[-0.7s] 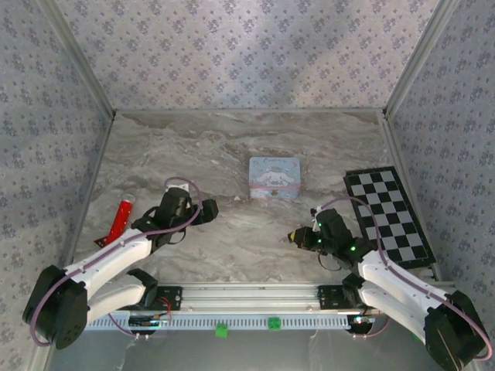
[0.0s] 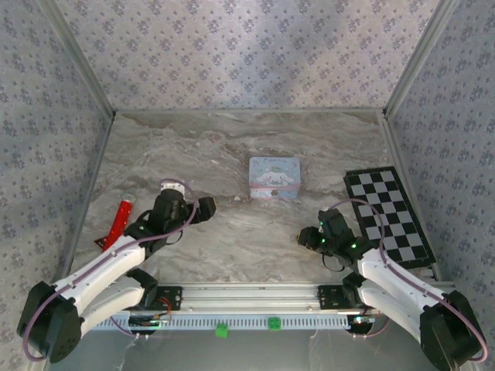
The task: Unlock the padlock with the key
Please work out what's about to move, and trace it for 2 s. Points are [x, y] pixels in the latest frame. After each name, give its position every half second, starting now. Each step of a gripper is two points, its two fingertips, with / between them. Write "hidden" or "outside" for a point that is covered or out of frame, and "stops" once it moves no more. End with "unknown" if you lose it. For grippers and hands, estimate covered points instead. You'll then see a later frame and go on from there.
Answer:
robot's left gripper: [187, 206]/[211, 201] [166, 198]/[194, 192] [133, 189]/[162, 180] [127, 191]/[155, 184] [135, 180]/[161, 176]
robot's right gripper: [301, 236]/[308, 239] [309, 219]/[323, 223] [333, 183]/[360, 190] [342, 184]/[370, 190] [327, 178]/[354, 177]

